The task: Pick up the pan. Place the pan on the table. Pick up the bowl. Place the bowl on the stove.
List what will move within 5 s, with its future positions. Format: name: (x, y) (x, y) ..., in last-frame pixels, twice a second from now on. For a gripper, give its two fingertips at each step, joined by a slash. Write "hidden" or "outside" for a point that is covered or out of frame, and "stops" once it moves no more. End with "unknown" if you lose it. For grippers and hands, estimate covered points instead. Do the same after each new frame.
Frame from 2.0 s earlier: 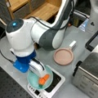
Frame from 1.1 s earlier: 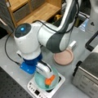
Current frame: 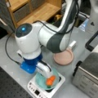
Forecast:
gripper: (36, 70)/(42, 74) (33, 68)/(43, 75) (32, 67)/(42, 74) (31, 64)/(42, 72) (31, 60)/(42, 68) (32, 55)/(43, 62) (39, 48)/(50, 54) (49, 42)/(60, 48) (55, 40)/(67, 46) (59, 38)/(71, 43) (63, 36)/(74, 42)

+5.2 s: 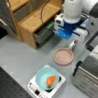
gripper: (63, 37)/(74, 42) (65, 38)/(75, 44) (65, 41)/(75, 47) (65, 44)/(75, 49) (65, 43)/(75, 48) (66, 43)/(77, 48) (66, 43)/(76, 49) (65, 44)/(75, 49) (65, 44)/(75, 49) (66, 45)/(74, 49) (70, 49)/(73, 51)

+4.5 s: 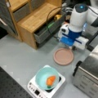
pink pan with white handle: (65, 55) (66, 56) (66, 57) (66, 57) (66, 57) (66, 56) (65, 53) (63, 50) (62, 49) (61, 46) (59, 44)
gripper: (66, 45)/(74, 49) (70, 49)/(73, 51) (71, 50)/(73, 51) (71, 50)/(73, 51) (71, 50)/(73, 51) (71, 49)/(73, 50) (70, 47)/(72, 48) (68, 42)/(70, 43) (67, 41)/(69, 42) (66, 38)/(69, 39) (64, 35)/(67, 37)

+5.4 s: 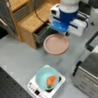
pink pan with white handle: (57, 42) (56, 40) (54, 39) (52, 39) (50, 39) (48, 39) (48, 39) (48, 39) (46, 39) (44, 40) (41, 41)
gripper: (63, 33)/(66, 35) (62, 30)/(65, 32) (61, 29)/(64, 31) (58, 30)/(61, 31) (56, 30)/(59, 31) (55, 29)/(58, 31) (55, 29)/(58, 31) (55, 29)/(58, 31) (55, 29)/(58, 31) (52, 31)/(55, 32) (49, 33)/(52, 34)

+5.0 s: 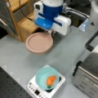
pink pan with white handle: (41, 41) (36, 43) (32, 46) (29, 49) (27, 50) (26, 51) (24, 54) (22, 57) (20, 60) (19, 63) (18, 67)
gripper: (49, 33)/(52, 34) (44, 34)/(47, 36) (42, 37)/(44, 39) (39, 40)/(41, 42) (37, 41)/(39, 43) (35, 42)/(38, 43) (33, 45)/(36, 47) (32, 47)/(34, 49) (29, 51)/(31, 52) (28, 54)/(30, 56) (28, 57)/(30, 59)

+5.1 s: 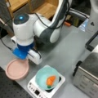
pink pan with white handle: (19, 68) (17, 70) (17, 70) (17, 71) (17, 72) (18, 73) (18, 74) stops
gripper: (28, 58)/(30, 60) (26, 60)/(29, 62) (26, 62)/(28, 64) (26, 62)/(28, 64) (25, 61)/(29, 65) (24, 58)/(32, 65) (29, 55)/(38, 62) (31, 53)/(40, 60) (30, 46)/(39, 54) (31, 44)/(41, 52) (35, 37)/(46, 45)

